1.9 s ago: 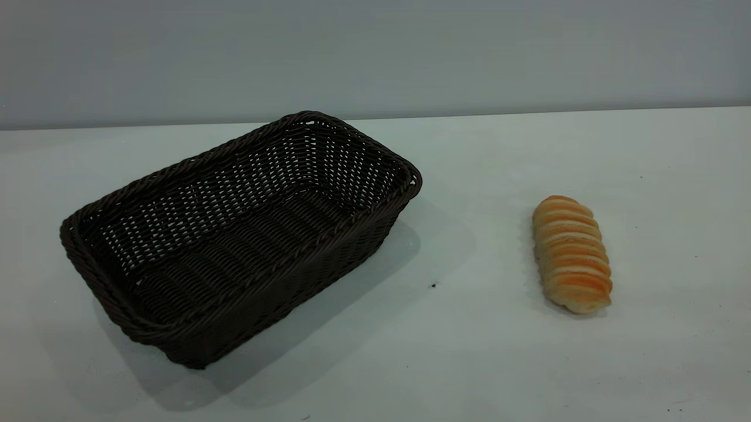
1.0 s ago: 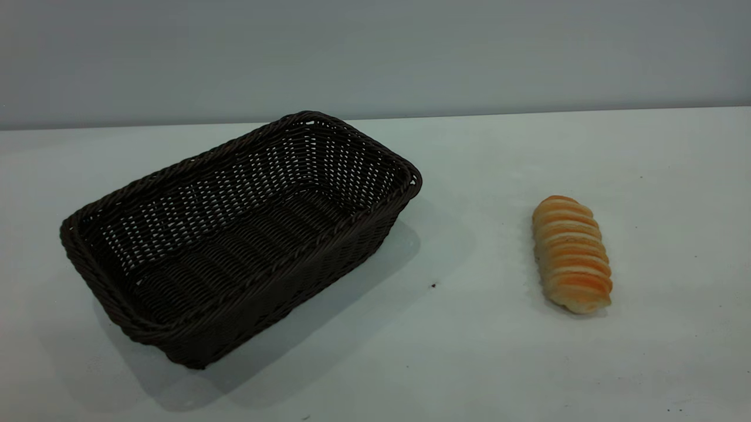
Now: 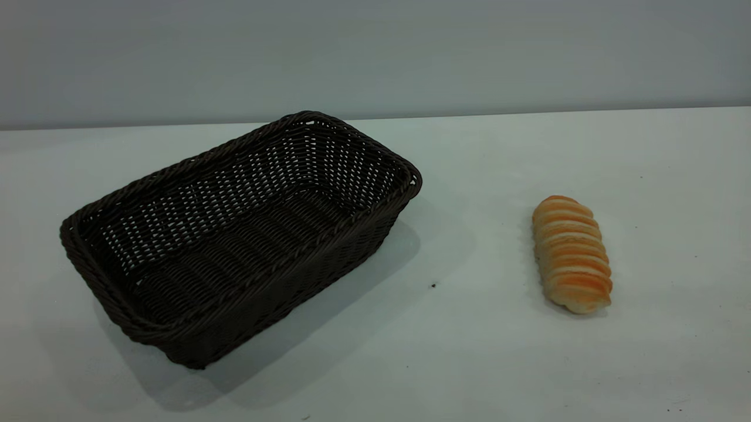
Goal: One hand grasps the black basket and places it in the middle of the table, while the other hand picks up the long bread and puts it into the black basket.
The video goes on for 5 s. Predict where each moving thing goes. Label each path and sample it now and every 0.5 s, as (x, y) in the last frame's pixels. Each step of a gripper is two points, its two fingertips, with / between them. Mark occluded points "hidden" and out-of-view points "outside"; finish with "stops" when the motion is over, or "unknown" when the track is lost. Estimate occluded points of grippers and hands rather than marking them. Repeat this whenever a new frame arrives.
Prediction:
black wicker basket: (241, 239) (241, 239) (241, 239) (241, 239) (241, 239) (241, 239) (241, 239) (241, 239) (247, 242) (259, 249) (260, 246)
robot's left gripper: outside outside outside outside outside/(4, 227) (13, 266)/(77, 223) (33, 289)/(94, 248) (62, 279)/(118, 241) (104, 315)/(154, 284) (126, 305)/(138, 297) (126, 253)/(140, 249)

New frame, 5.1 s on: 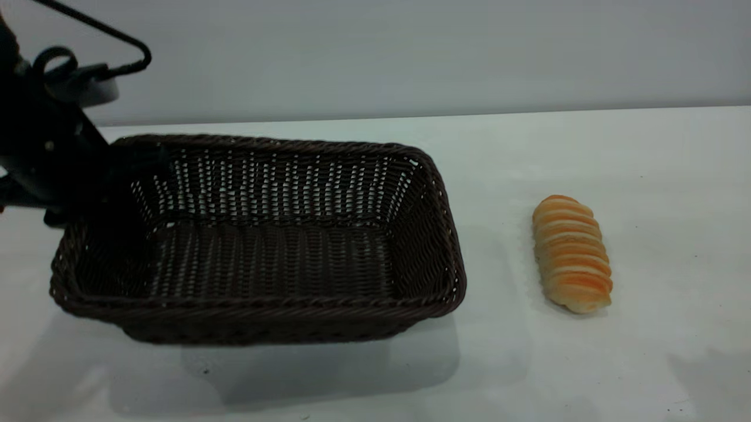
black wicker basket: (259, 243) (277, 256) (292, 265) (301, 266) (312, 266) stops
long ridged bread: (571, 254) (571, 254) (571, 254) (571, 254) (571, 254) (571, 254) (571, 254) (571, 254) (571, 254) (570, 248) (577, 210)
robot's left gripper: (130, 238)/(143, 235) (156, 247)/(168, 246) (175, 263)/(187, 262) (177, 265)/(197, 263) (152, 249)/(205, 241) (127, 168)/(182, 159) outside outside outside outside outside
robot's right gripper: outside outside outside outside outside outside (696, 156)/(745, 167) (618, 220)/(665, 223) (582, 248)/(624, 253) (560, 278)/(593, 282) (583, 266)/(587, 266)

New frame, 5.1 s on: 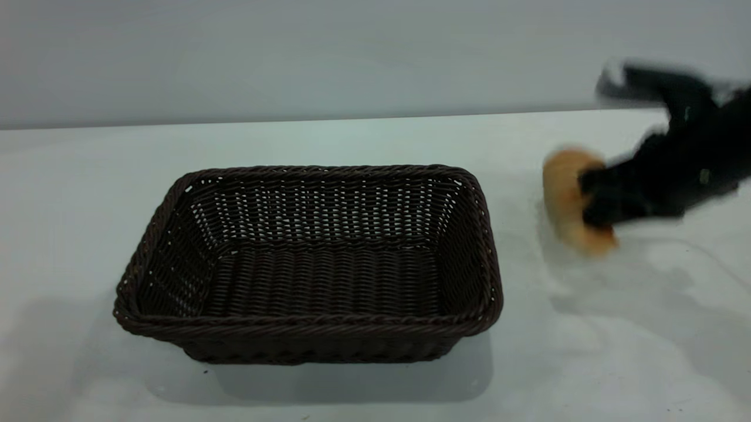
long ridged bread: (578, 200) (455, 96) (383, 139) (357, 237) (339, 276) (342, 276) stops
robot's right gripper: (592, 225)/(595, 225) (505, 52)/(508, 52) (398, 181)/(401, 181) (388, 218)/(402, 215) (390, 169)/(419, 159) outside outside outside outside outside outside

